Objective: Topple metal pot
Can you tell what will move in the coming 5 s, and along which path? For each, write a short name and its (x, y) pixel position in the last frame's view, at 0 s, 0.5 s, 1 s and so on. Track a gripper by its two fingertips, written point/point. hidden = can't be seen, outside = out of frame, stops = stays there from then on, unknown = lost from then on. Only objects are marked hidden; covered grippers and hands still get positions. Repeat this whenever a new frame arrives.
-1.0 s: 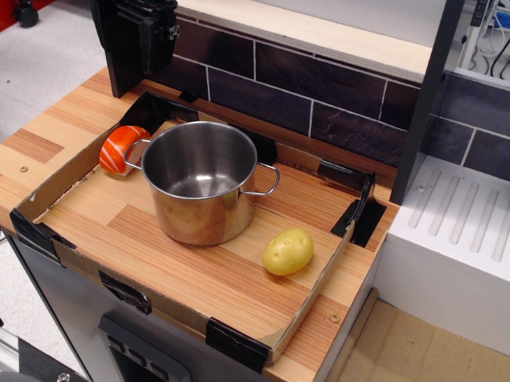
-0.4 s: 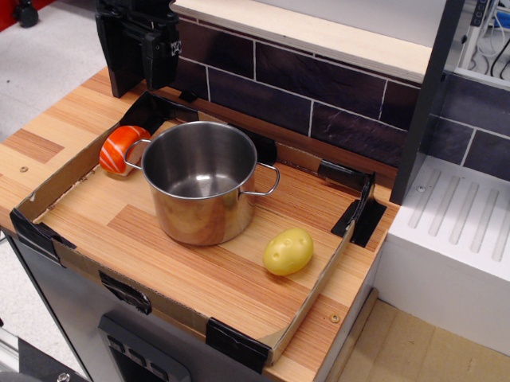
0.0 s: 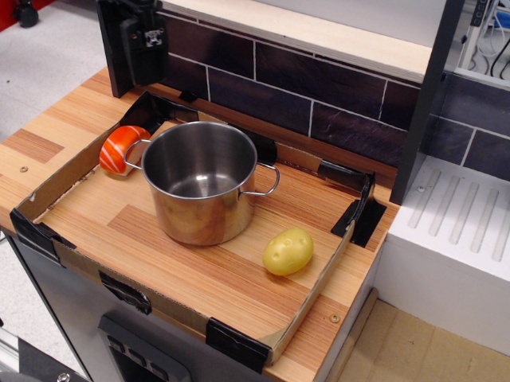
metal pot: (201, 182) (201, 182) (201, 182) (201, 182) (201, 182) (197, 183) (188, 174) (179, 166) (180, 154) (174, 157) (158, 162)
black robot gripper: (150, 83)/(139, 57) (160, 137)/(160, 102) (201, 199)/(205, 157) (199, 210)/(204, 169) (201, 219)/(206, 187) (198, 206)/(199, 196) (190, 169)/(192, 161) (182, 132)/(184, 126) (187, 115)/(190, 110) (198, 114)/(203, 98) (198, 126)/(208, 95)

